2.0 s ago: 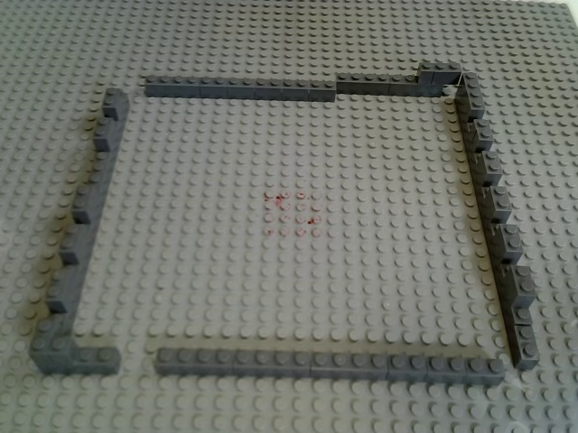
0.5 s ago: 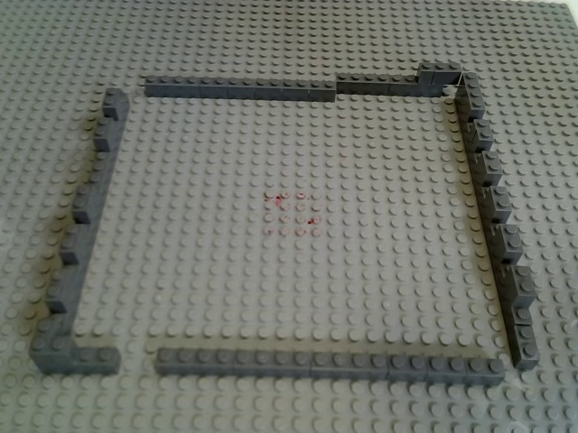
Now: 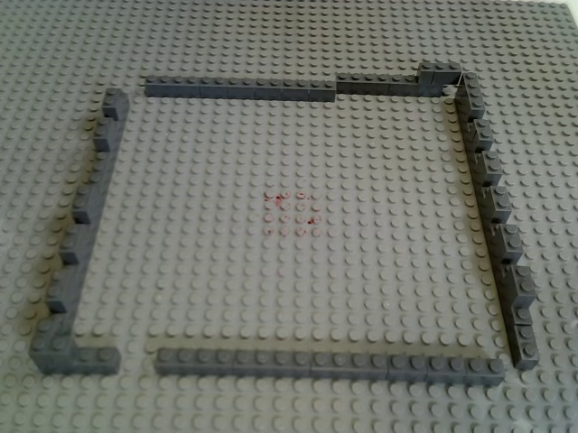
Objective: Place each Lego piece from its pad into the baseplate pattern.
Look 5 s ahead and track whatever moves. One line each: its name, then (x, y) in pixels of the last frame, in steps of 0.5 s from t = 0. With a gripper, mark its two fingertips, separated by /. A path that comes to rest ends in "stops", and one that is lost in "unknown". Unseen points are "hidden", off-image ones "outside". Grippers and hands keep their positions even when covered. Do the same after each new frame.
yellow Lego block: hidden hidden hidden hidden hidden hidden hidden hidden (42, 209) (117, 95) (142, 112)
white Lego block: hidden hidden hidden hidden hidden hidden hidden hidden hidden (471, 234) (327, 181)
left blue gripper: outside outside outside outside outside outside outside outside outside (70, 57)/(125, 67) (103, 84)/(154, 90)
right white gripper: outside outside outside outside outside outside outside outside outside (453, 193)/(487, 215) (308, 155)/(353, 158)

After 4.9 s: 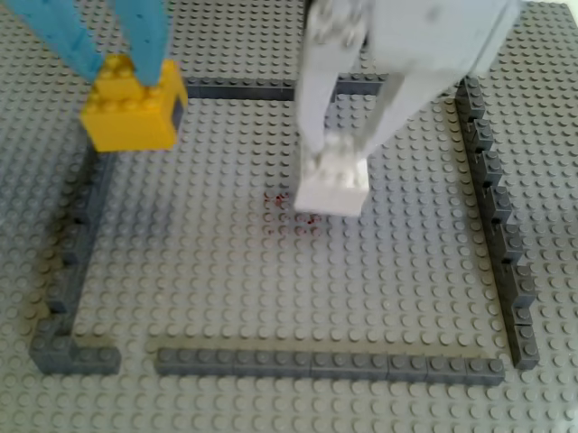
yellow Lego block: (135, 106) (166, 140) (174, 147) (180, 151) (182, 152) (185, 153) (185, 156) (186, 161) (186, 167) (194, 177) (201, 189)
white Lego block: (332, 178) (303, 192) (296, 198) stops
left blue gripper: (95, 77)/(146, 82) (135, 114)/(186, 121) (145, 121)/(193, 129) (151, 126)/(199, 134) (154, 127)/(202, 135) (157, 128)/(204, 136) (158, 131)/(206, 139) (159, 136)/(206, 144) (161, 143)/(207, 152) (171, 155)/(217, 163) (180, 166)/(226, 174)
right white gripper: (313, 152)/(359, 155) (286, 167)/(332, 171) (279, 174)/(324, 179) (269, 177)/(320, 183) (256, 174)/(321, 181) (242, 171)/(322, 180) outside outside outside outside outside

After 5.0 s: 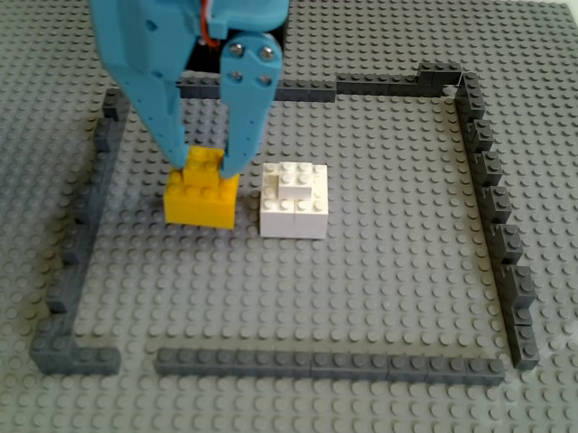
yellow Lego block: (201, 189) (204, 182) (215, 189) (216, 189) (214, 190) (211, 192) stops
left blue gripper: (180, 166)/(226, 174) (183, 161)/(228, 169) (196, 167)/(240, 175) (197, 168)/(242, 175) (194, 170)/(236, 177) (189, 174)/(227, 181) (184, 178)/(218, 184) (65, 273)/(79, 275) outside outside outside

